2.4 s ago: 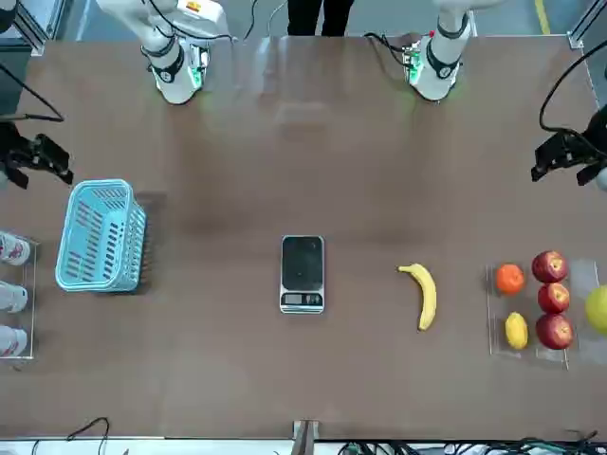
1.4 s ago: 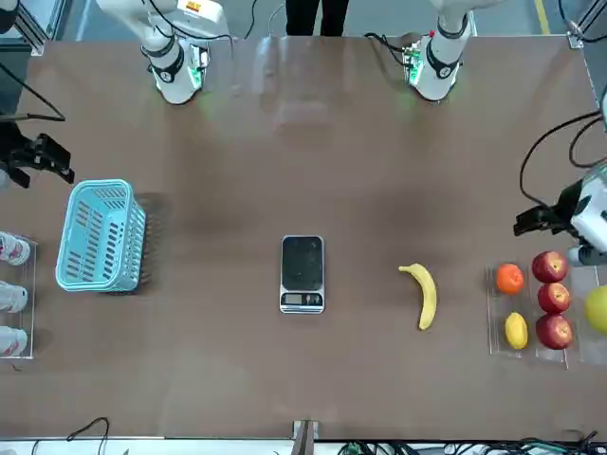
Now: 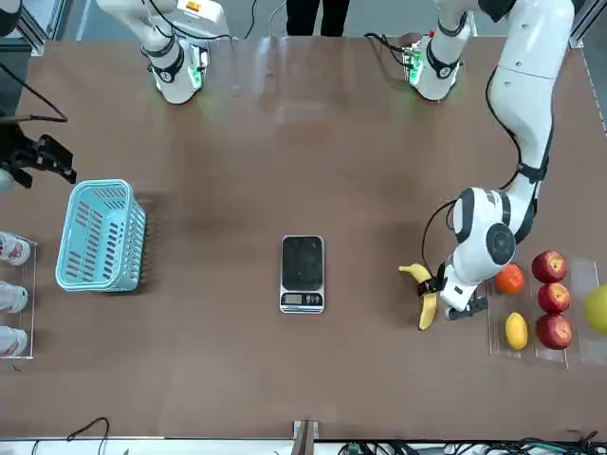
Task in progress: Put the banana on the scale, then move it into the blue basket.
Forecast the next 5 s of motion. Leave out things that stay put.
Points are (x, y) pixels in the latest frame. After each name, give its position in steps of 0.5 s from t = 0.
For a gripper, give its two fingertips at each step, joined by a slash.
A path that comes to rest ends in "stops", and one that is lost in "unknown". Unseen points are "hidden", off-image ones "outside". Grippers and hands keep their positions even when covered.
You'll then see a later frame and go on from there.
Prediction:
yellow banana: (426, 293) (425, 294) (429, 297) (379, 289) (328, 278) (302, 269) stops
left gripper: (75, 183)/(29, 187) (76, 183)/(30, 187) (76, 183)/(31, 188) (77, 183)/(31, 188) (77, 183)/(32, 188) (77, 184)/(32, 188) (77, 184)/(32, 188) (77, 184)/(32, 188) (103, 188)/(61, 191) (222, 227)/(188, 237) (307, 257)/(274, 265)
right gripper: (418, 292)/(450, 297) (418, 292)/(438, 295) (425, 293)/(442, 296) (374, 287)/(392, 290) (322, 276)/(340, 278) (296, 267)/(314, 268) (293, 263)/(311, 264) (292, 264)/(317, 265) (319, 270)/(352, 275) (399, 275)/(439, 281) (474, 256)/(518, 262)

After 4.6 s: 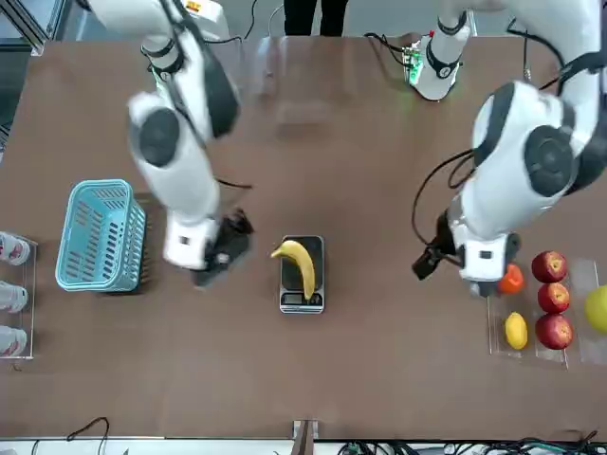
yellow banana: (302, 266) (302, 266) (302, 266) (301, 268) (301, 269) (229, 275) (133, 260) (79, 227) (100, 235) (124, 245) (124, 245)
left gripper: (250, 237)/(218, 248) (321, 263)/(287, 269) (318, 264)/(289, 270) (315, 266)/(292, 271) (312, 268)/(296, 272) (243, 272)/(226, 276) (149, 256)/(132, 260) (91, 227)/(76, 230) (107, 232)/(88, 235) (114, 234)/(77, 240) (108, 229)/(70, 234)
right gripper: (417, 276)/(458, 282) (488, 251)/(533, 257) (526, 204)/(570, 201) (540, 185)/(584, 182) (547, 173)/(592, 173) (542, 172)/(586, 173) (535, 171)/(580, 173) (527, 170)/(572, 173) stops

